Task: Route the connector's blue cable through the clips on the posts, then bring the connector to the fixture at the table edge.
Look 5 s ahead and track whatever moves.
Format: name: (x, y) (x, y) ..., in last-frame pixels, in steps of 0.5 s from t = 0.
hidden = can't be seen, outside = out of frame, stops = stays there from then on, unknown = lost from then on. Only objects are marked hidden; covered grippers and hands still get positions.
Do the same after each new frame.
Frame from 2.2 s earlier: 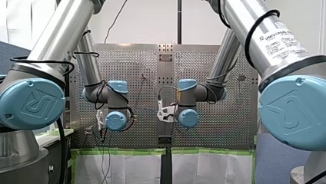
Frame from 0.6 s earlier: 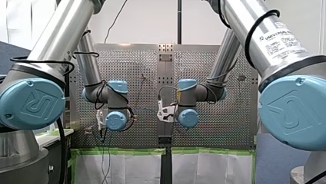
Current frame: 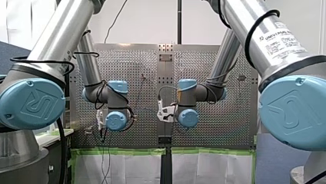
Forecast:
robot's right gripper: (175, 108) (175, 108) (175, 108) (175, 108) (175, 108) (175, 108) (175, 108) (175, 108) (179, 117) (181, 124) (177, 111)

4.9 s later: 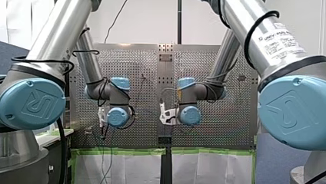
thin blue cable: (113, 133) (114, 127) (115, 121) (118, 117) (121, 117) stops
robot's left gripper: (129, 111) (128, 100) (128, 85) (132, 77) (132, 77) (132, 75) (132, 79) (133, 75) (132, 78) (131, 76) (132, 79)
robot's right gripper: (178, 115) (175, 97) (178, 81) (180, 78) (181, 77) (179, 79) (179, 79) (179, 78) (179, 77) (180, 78) (182, 78)

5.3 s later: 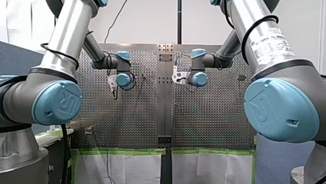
thin blue cable: (122, 117) (123, 117) (123, 117) (124, 117) (127, 117) (129, 117) stops
robot's left gripper: (131, 78) (130, 78) (129, 79) (129, 81) (130, 83) (132, 83) (135, 78) (136, 77) (137, 77) (137, 77) (146, 72)

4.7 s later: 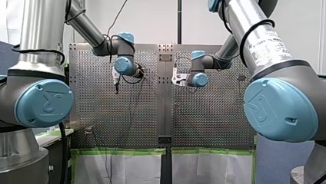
robot's left gripper: (140, 73) (151, 72) (157, 69) (157, 72) (153, 76) (156, 74) (154, 76) (150, 75) (151, 75) (152, 76) (156, 74)

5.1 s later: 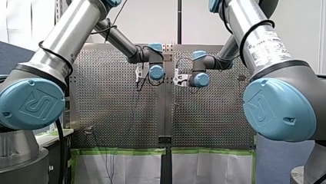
thin blue cable: (133, 117) (132, 117) (129, 117) (127, 116) (125, 115) (125, 115) (126, 114) stops
robot's left gripper: (157, 74) (155, 77) (155, 83) (155, 90) (160, 100) (163, 103) (163, 107) (162, 106) (165, 108) stops
robot's right gripper: (183, 82) (185, 84) (188, 90) (189, 89) (191, 95) (197, 100) (198, 106) (202, 107) (205, 107) (207, 106) (208, 106)

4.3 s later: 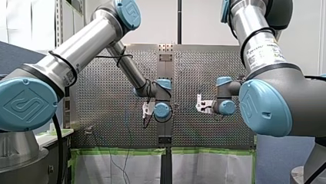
robot's left gripper: (166, 109) (166, 108) (165, 106) (165, 105) (165, 105) (165, 106) (164, 103) (164, 105) (166, 106) (165, 108) (171, 104)

